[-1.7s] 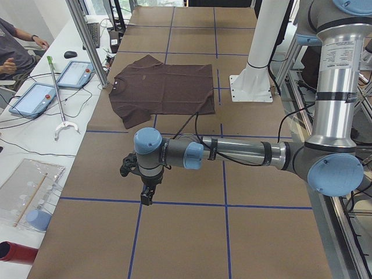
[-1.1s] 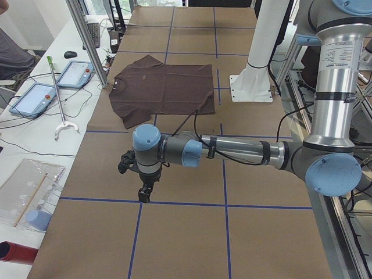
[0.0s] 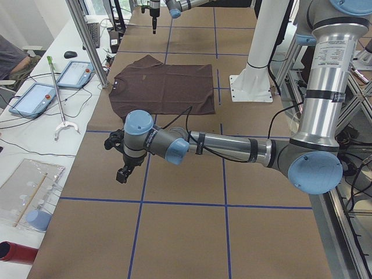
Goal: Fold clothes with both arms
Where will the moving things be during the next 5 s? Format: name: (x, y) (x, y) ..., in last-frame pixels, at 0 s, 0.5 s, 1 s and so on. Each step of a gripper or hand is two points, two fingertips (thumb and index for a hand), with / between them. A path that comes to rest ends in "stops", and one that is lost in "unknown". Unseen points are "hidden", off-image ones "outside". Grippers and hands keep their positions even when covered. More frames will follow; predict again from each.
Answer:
human hand on the left: outside outside outside (8, 63)/(13, 69) (14, 67)/(18, 72) (24, 72)/(26, 76) (25, 77)/(27, 79) (25, 77)/(27, 80) (27, 76)/(30, 77) stops
human hand on the right: outside outside outside (22, 49)/(28, 54) (30, 49)/(36, 52) (41, 49)/(46, 50) stops
robot's left gripper: (124, 181)/(138, 166) (119, 175)/(132, 159) (118, 174)/(130, 158) (117, 173)/(130, 158) (117, 173)/(130, 157) (116, 171)/(129, 156) (115, 169)/(127, 154) (114, 169)/(127, 154) (114, 168)/(127, 153) (112, 152)/(123, 138) (124, 129)/(130, 115)
robot's right gripper: (155, 35)/(155, 31) (154, 50)/(155, 45) (150, 57)/(151, 51) (149, 59)/(150, 53) (149, 59)/(150, 54) (148, 58)/(148, 57) (146, 58)/(146, 58) (140, 64)/(140, 64) (142, 73)/(142, 71) (143, 71)/(145, 65) (152, 53)/(154, 47)

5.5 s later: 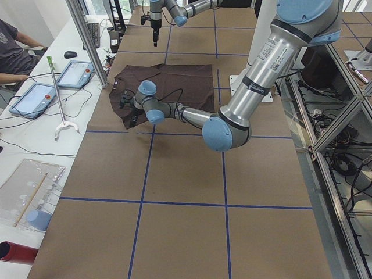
robot's left gripper: (131, 127)/(134, 115) (128, 127)/(130, 116) (126, 131)/(128, 121) (126, 130)/(128, 123) (127, 127)/(127, 126) (129, 115)/(129, 114) (135, 95)/(135, 95) (136, 94)/(136, 94) (139, 93)/(139, 83) (150, 96)/(153, 85) (154, 97)/(158, 86)
robot's right gripper: (156, 47)/(157, 41) (156, 48)/(157, 42) (155, 48)/(157, 43) (155, 49)/(157, 43) (155, 49)/(156, 43) (155, 49)/(156, 43) (154, 49)/(156, 43) (155, 49)/(156, 43) (157, 50)/(159, 45) (178, 54)/(180, 48) (202, 65)/(204, 59)

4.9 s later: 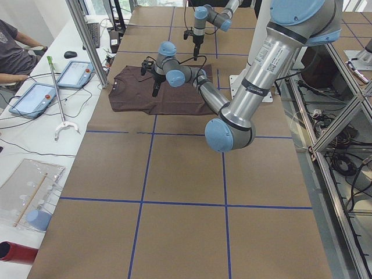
robot's left gripper: (154, 97)/(157, 85) (155, 98)/(158, 87) (155, 98)/(158, 87) (155, 98)/(158, 87) (154, 99)/(157, 87) (156, 103)/(159, 91) (188, 112)/(185, 100) (215, 115)/(209, 106) (218, 116)/(213, 108) stops
robot's right gripper: (196, 61)/(198, 55) (207, 68)/(209, 62) (208, 69)/(210, 62) (208, 69)/(210, 65) (209, 68)/(209, 66) (210, 66)/(210, 66) (210, 64)/(210, 64) (209, 63)/(209, 63) stops

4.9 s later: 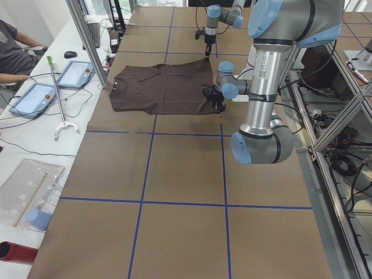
dark brown T-shirt: (163, 88) (163, 88) (163, 88) (163, 88) (164, 88) (165, 88) (172, 87) (188, 85) (184, 86) (179, 87) (172, 89)
robot's left gripper: (218, 114)/(214, 107) (216, 114)/(212, 108) (215, 114)/(212, 109) (214, 113)/(213, 112) (212, 111)/(212, 111) (213, 111)/(213, 111) (219, 103)/(219, 103) (238, 90)/(238, 90) (231, 86)/(231, 86) (196, 87)/(196, 87) (170, 95)/(170, 95)
robot's right gripper: (207, 61)/(207, 61) (207, 61)/(207, 61) (207, 61)/(207, 61) (207, 61)/(207, 61) (207, 60)/(207, 60) (206, 57)/(206, 57) (211, 52)/(211, 52) (224, 44)/(224, 44) (212, 41)/(212, 41) (184, 44)/(184, 44) (164, 50)/(164, 50)

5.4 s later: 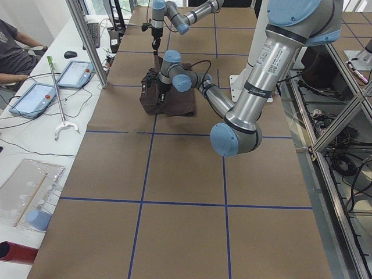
dark brown T-shirt: (167, 90) (167, 90) (167, 91) (167, 91) (167, 92) (167, 92) (169, 91) (175, 87) (181, 82) (188, 79) (195, 78)
robot's left gripper: (159, 105)/(159, 104) (153, 109)/(153, 109) (151, 106)/(151, 106) (150, 105)/(150, 104) (150, 107)/(150, 96) (151, 102)/(151, 91) (152, 100)/(152, 90) (151, 100)/(152, 90) (152, 99)/(152, 88) (153, 97)/(152, 86) (170, 94)/(169, 83)
robot's right gripper: (156, 55)/(156, 55) (155, 57)/(155, 57) (153, 58)/(153, 58) (152, 59)/(152, 58) (161, 61)/(164, 58) (178, 65)/(181, 61) (182, 68)/(184, 63) (186, 68)/(186, 68) (198, 63)/(198, 63) (226, 56)/(226, 56) (227, 55)/(227, 53)

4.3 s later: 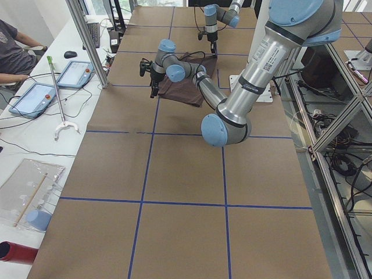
dark brown T-shirt: (185, 80) (192, 79) (199, 78) (201, 77) (201, 77) (199, 78) (193, 81) (187, 85) (184, 87) (181, 88) (179, 89)
robot's left gripper: (152, 98)/(152, 87) (159, 95)/(158, 84) (194, 95)/(190, 85) (214, 100)/(208, 92) (210, 103)/(204, 95) (205, 101)/(203, 98) (198, 99)/(197, 98) (169, 101)/(169, 101) (145, 98)/(145, 97) (137, 97)/(137, 97) (136, 98)/(136, 89)
robot's right gripper: (215, 58)/(215, 58) (232, 56)/(233, 55) (212, 50)/(214, 48) (199, 47)/(202, 46) (198, 48)/(201, 47) (197, 48)/(200, 47) (197, 48)/(200, 46) (195, 48)/(198, 46) (193, 48)/(196, 46) (191, 50)/(195, 48) (190, 55)/(193, 51)

